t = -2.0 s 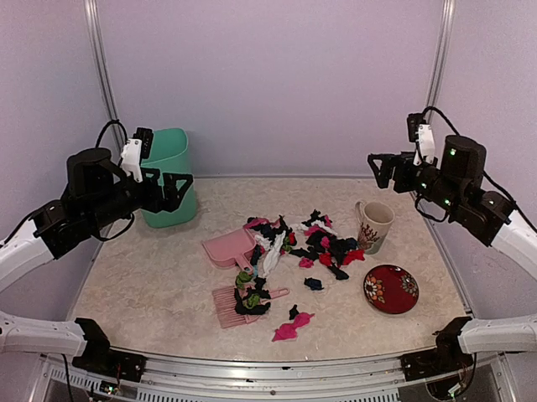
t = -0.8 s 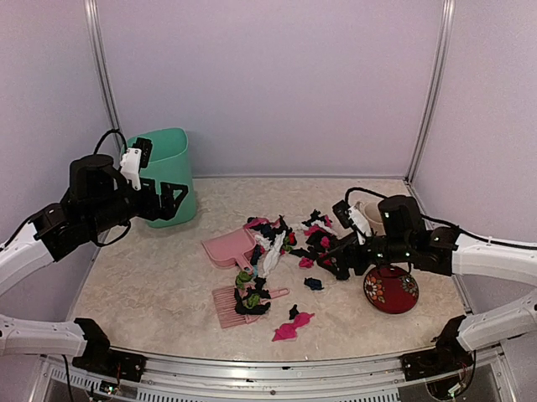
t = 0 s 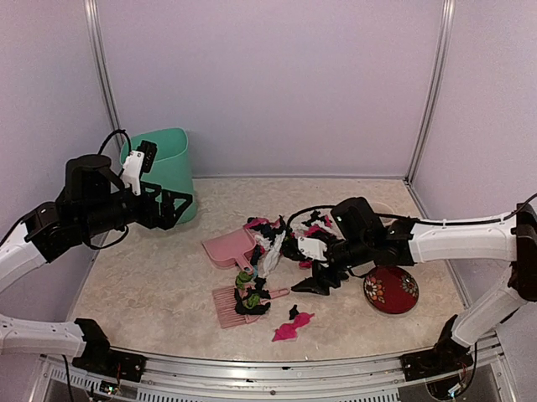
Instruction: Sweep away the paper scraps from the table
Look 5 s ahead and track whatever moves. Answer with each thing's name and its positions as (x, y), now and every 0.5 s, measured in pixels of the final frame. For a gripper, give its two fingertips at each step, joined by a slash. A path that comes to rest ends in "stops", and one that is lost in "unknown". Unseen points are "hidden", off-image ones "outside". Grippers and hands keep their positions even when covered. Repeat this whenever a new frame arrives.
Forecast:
pink hand brush: (241, 305) (241, 305) (241, 305) (241, 305) (241, 304) (240, 303) (239, 301) (242, 289) (264, 245) (273, 220) (258, 225)
green paper scrap: (244, 279) (244, 279) (244, 279) (244, 279) (244, 279) (245, 280) (246, 280) (258, 270) (276, 246) (263, 253) (263, 253)
green paper scrap: (252, 299) (252, 299) (252, 299) (252, 299) (251, 299) (250, 300) (250, 299) (257, 284) (287, 246) (294, 264) (294, 264)
black paper scrap: (260, 285) (260, 285) (260, 285) (260, 285) (260, 285) (260, 285) (262, 283) (270, 282) stops
robot's left gripper: (161, 189)/(191, 198) (151, 191)/(180, 201) (153, 194)/(183, 203) (149, 194)/(180, 202) (148, 199)/(178, 207) (146, 198)/(176, 206) (144, 197)/(174, 204) (143, 197)/(174, 204) (142, 195)/(172, 201) (148, 195)/(176, 200) (165, 197)/(183, 196)
robot's right gripper: (293, 290)/(293, 260) (287, 291)/(285, 271) (284, 297)/(281, 278) (281, 300)/(279, 283) (276, 300)/(275, 288) (272, 306)/(272, 300) (272, 307)/(272, 301) (276, 297)/(278, 293) (291, 261)/(294, 261) (298, 239)/(299, 240) (286, 252)/(289, 249)

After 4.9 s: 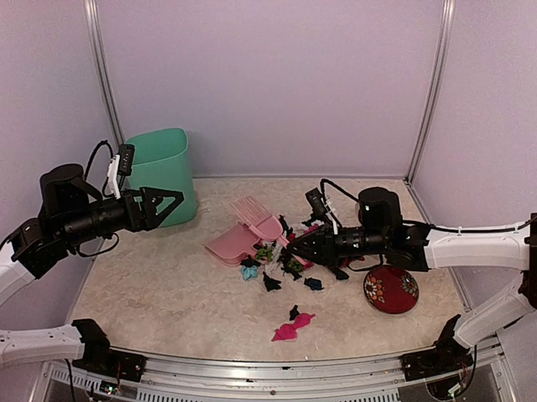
pink hand brush: (260, 221) (242, 252) (241, 259) (238, 252) (236, 247) (234, 242) (231, 237) (229, 232) (233, 231) stops
robot's left gripper: (163, 197)/(182, 196) (195, 222)/(209, 221) (214, 243)/(224, 242) (224, 247)/(230, 247) (231, 247)/(233, 247) (230, 244)/(230, 244) (221, 234)/(221, 234) (217, 231)/(217, 232) (222, 229)/(222, 229) stops
robot's right gripper: (288, 249)/(290, 246) (279, 268)/(281, 260) (280, 267)/(280, 259) (277, 261)/(278, 253) (276, 260)/(277, 251) (276, 265)/(281, 239) (294, 240)/(308, 209) (299, 245)/(301, 228) (288, 238)/(283, 229) (283, 226)/(279, 221) (281, 223)/(279, 220)

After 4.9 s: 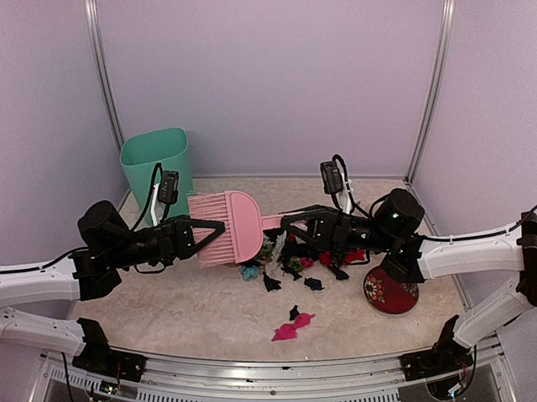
pink hand brush: (233, 227) (233, 227) (241, 224) (277, 198) (279, 219) (270, 240) (285, 228) (294, 221) (280, 230) (267, 250) (242, 256)
green paper scrap: (263, 253) (263, 253) (263, 253) (263, 253) hidden hidden hidden (283, 254) (274, 272) (266, 282) (260, 282)
robot's left gripper: (223, 226)/(223, 226) (223, 226)/(223, 226) (224, 224)/(223, 228) (209, 221)/(220, 222) (200, 247)/(223, 241) (190, 257)/(217, 250) (187, 256)/(214, 249) (192, 261)/(219, 256) (192, 258)/(219, 252) (189, 255)/(215, 249) (185, 252)/(211, 246)
robot's right gripper: (281, 223)/(279, 220) (280, 222)/(279, 220) (281, 223)/(280, 222) (316, 199)/(316, 198) (320, 217)/(321, 216) (286, 235)/(287, 234) (298, 224)/(300, 224) (313, 209)/(315, 209) (299, 228)/(301, 227) (287, 248)/(288, 247) (255, 251)/(256, 250)

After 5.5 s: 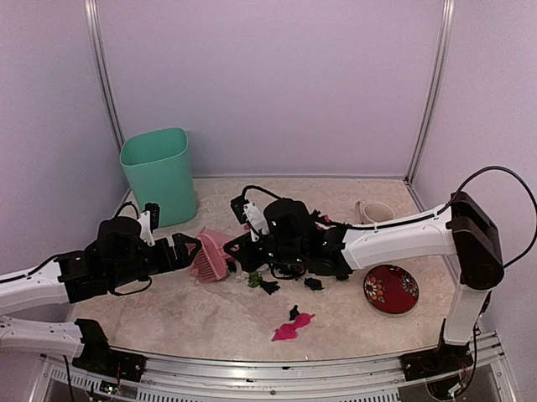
pink hand brush: (214, 256) (206, 253) (258, 227) (300, 220) (303, 230) (303, 234) (302, 235) (299, 240) (293, 240) stops
pink dustpan: (218, 250) (211, 249) (211, 249) (213, 249) (213, 249) (214, 250) (207, 250) (202, 255) (198, 260) stops
robot's left gripper: (173, 251)/(200, 243) (156, 252)/(183, 242) (159, 249)/(190, 243) (174, 252)/(207, 254) (182, 260)/(207, 265) (188, 264)/(206, 268) (192, 267)/(199, 269) (188, 275)/(195, 276) (183, 283)/(190, 284) (177, 281)/(198, 283) (178, 282)/(198, 283)
robot's right gripper: (226, 249)/(227, 248) (220, 246)/(222, 245) (282, 224)/(284, 223) (326, 219)/(328, 218) (327, 230)/(329, 229) (326, 232)/(328, 232) (326, 233)/(327, 232) (321, 238)/(323, 237) (315, 236)/(316, 235) stops

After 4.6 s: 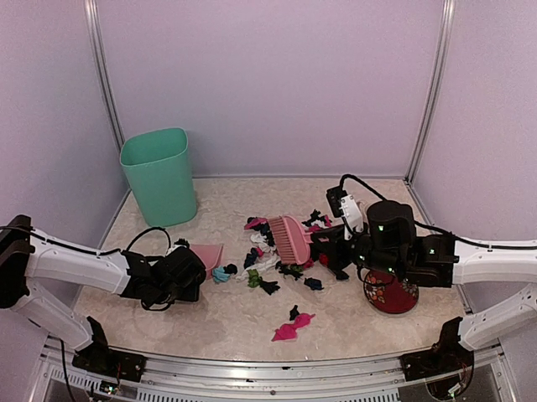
pink hand brush: (292, 240) (292, 240) (292, 240) (301, 238) (315, 230) (328, 220) (334, 212) (307, 207) (302, 187) (293, 262) (294, 314)
pink dustpan: (197, 262) (197, 262) (199, 261) (199, 251) (200, 249) (203, 259) (207, 272) (211, 280) (205, 260) (194, 239) (188, 230)
robot's left gripper: (175, 282)/(197, 284) (180, 281)/(198, 282) (184, 281)/(195, 282) (187, 275)/(195, 276) (180, 248)/(189, 248) (176, 255)/(184, 256) (184, 291)/(192, 292) (188, 304)/(197, 305) (185, 283)/(194, 284) (172, 260)/(181, 260) (169, 256)/(178, 256)
robot's right gripper: (313, 235)/(315, 235) (314, 236)/(315, 235) (314, 236)/(316, 235) (321, 234)/(322, 233) (334, 211)/(336, 210) (344, 180)/(346, 179) (329, 197)/(331, 196) (299, 217)/(300, 215) (309, 182)/(310, 180) (315, 260)/(316, 259) (307, 302)/(307, 300)

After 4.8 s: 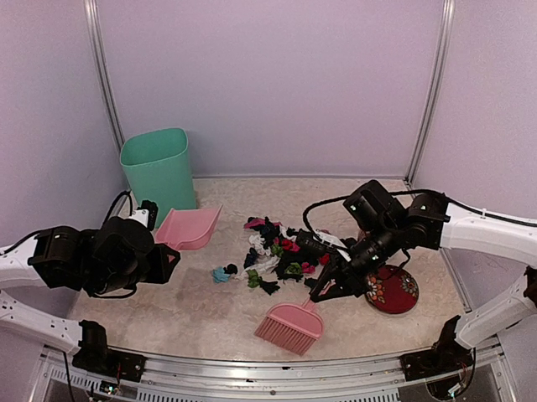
pink hand brush: (292, 325) (298, 291) (291, 243) (248, 238) (242, 245) (273, 241) (293, 224) (316, 193) (322, 195) (308, 219) (294, 243)
pink dustpan: (187, 229) (190, 230) (190, 229) (183, 222) (188, 230) (203, 248) (228, 272) (250, 298) (262, 308) (270, 297) (272, 286)
long magenta paper scrap: hidden hidden (298, 255) (298, 262) (301, 265) (308, 265) (310, 268) (310, 270) (310, 270) (310, 270) (312, 281)
navy paper scrap: (314, 284) hidden (321, 275) stops
light blue paper scrap: (220, 274) (220, 274) (220, 274) (220, 274) hidden hidden (274, 257) (274, 257) (274, 257) (274, 257) hidden
green paper scrap: (254, 278) (254, 278) (254, 278) (254, 278) (263, 275) (279, 270) (284, 272) (284, 274) (284, 274) (284, 274) (277, 270)
black paper scrap: (269, 286) (268, 282) (270, 283) (271, 283) (275, 284) (282, 284) stops
robot's left gripper: (169, 256)/(178, 256) (171, 256)/(180, 256) (172, 256)/(181, 257) (164, 249)/(173, 249) (164, 249)/(172, 248) (178, 267)/(186, 268) (204, 293)/(212, 296) (219, 316)/(227, 321) (231, 320)/(239, 326) (239, 308)/(247, 313) (246, 299)/(254, 303)
robot's right gripper: (312, 299)/(312, 297) (304, 281)/(305, 280) (311, 221)/(312, 220) (269, 220)/(271, 219) (235, 249)/(237, 249) (277, 240)/(279, 240) (311, 216)/(312, 216) (331, 182)/(333, 182) (328, 191)/(329, 190) (313, 216)/(314, 214) (298, 237)/(299, 235)

